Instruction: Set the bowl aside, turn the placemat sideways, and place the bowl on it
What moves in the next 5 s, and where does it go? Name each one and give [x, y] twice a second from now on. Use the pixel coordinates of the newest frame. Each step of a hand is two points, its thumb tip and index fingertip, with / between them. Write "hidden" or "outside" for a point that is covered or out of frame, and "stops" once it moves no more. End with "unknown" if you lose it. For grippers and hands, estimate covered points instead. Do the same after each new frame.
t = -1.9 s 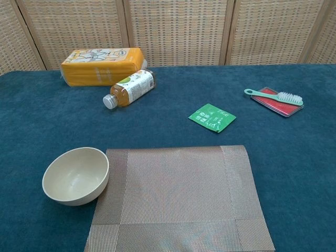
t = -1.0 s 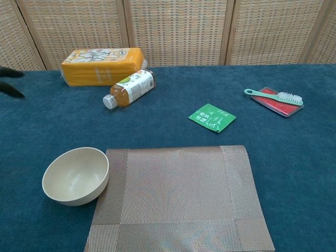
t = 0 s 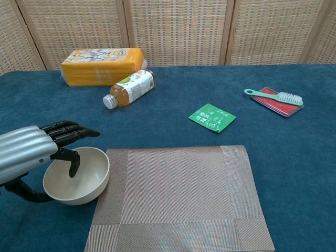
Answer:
cream bowl: [77, 176] [77, 137] [55, 93] [40, 107] [45, 105] [37, 107] stops
left robot hand: [53, 197]/[71, 176] [54, 159]/[58, 153] [44, 113]/[43, 108] [29, 122]/[32, 110] [43, 111]/[42, 59] [66, 191]/[91, 167] [79, 237]/[109, 217] [77, 251]/[107, 235] [95, 247]/[119, 233] [105, 237]/[117, 237] [111, 228]/[116, 234]

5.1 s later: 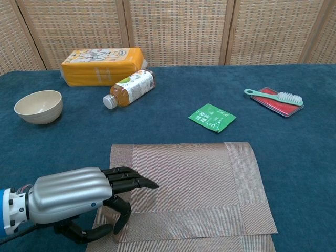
brown woven placemat: [182, 198] [180, 198] [181, 157] [167, 160] [164, 161] [164, 162] [164, 162] [164, 162] [162, 161] [156, 156] [152, 153]
left robot hand: [112, 227]/[116, 233] [144, 141]/[148, 144] [126, 74]/[129, 71] [88, 83]/[97, 60] outside outside outside outside outside outside outside
right robot hand: outside outside outside outside outside [322, 178]/[261, 111] [292, 195]/[231, 136] [266, 211]/[206, 161] [255, 208]/[199, 163] [237, 195]/[194, 159] [223, 180]/[210, 175]

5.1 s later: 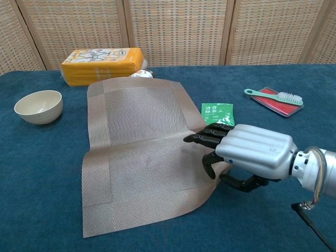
brown woven placemat: [151, 152] [167, 168] [236, 166] [251, 154] [247, 150] [247, 150] [247, 150] [247, 150] [251, 150] [259, 149] [259, 149]
green tea packet: [218, 115] [219, 115] [234, 110] [235, 106] [233, 104] [233, 104] [233, 104] [233, 104] [234, 104] stops
left robot hand: outside outside outside outside outside [47, 121]/[82, 61] [117, 156]/[165, 123] [140, 172]/[187, 147] [155, 173]/[196, 154] [170, 167]/[202, 155] [172, 167]/[196, 162]
right robot hand: [220, 177]/[214, 178] [256, 181]/[253, 185] [326, 131]/[323, 129] [335, 97]/[318, 71] [335, 84]/[298, 30] outside outside outside outside outside outside

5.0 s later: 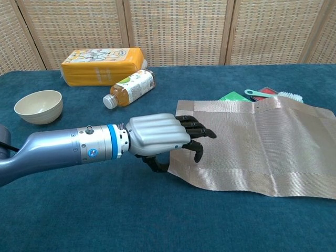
cream bowl: [39, 107] [39, 107] [39, 107] [39, 107] [39, 107] [39, 107] [39, 107] [39, 107] [39, 107] [40, 107] [68, 94]
brown woven placemat: [259, 149] [256, 151] [229, 159] [192, 173] [177, 182] [167, 185] [164, 185] stops
left robot hand: [172, 167]/[196, 162] [178, 161]/[183, 163] [130, 152]/[134, 154] [82, 182]/[87, 185] [63, 211]/[67, 215] [42, 221]/[60, 218] [20, 199]/[80, 149] [0, 92]/[22, 43] [14, 115]/[33, 81] [39, 122]/[43, 108] [54, 109]/[56, 99]

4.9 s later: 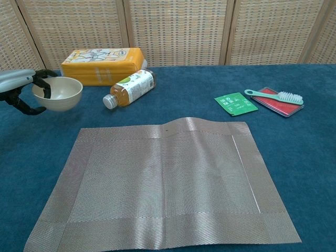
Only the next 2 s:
cream bowl: [57, 94] [110, 92] [168, 159] [160, 160] [153, 164]
left robot hand: [45, 109]/[47, 99] [90, 111]/[92, 102] [140, 174]/[144, 169] [131, 176]/[150, 150] [118, 182]/[161, 122]

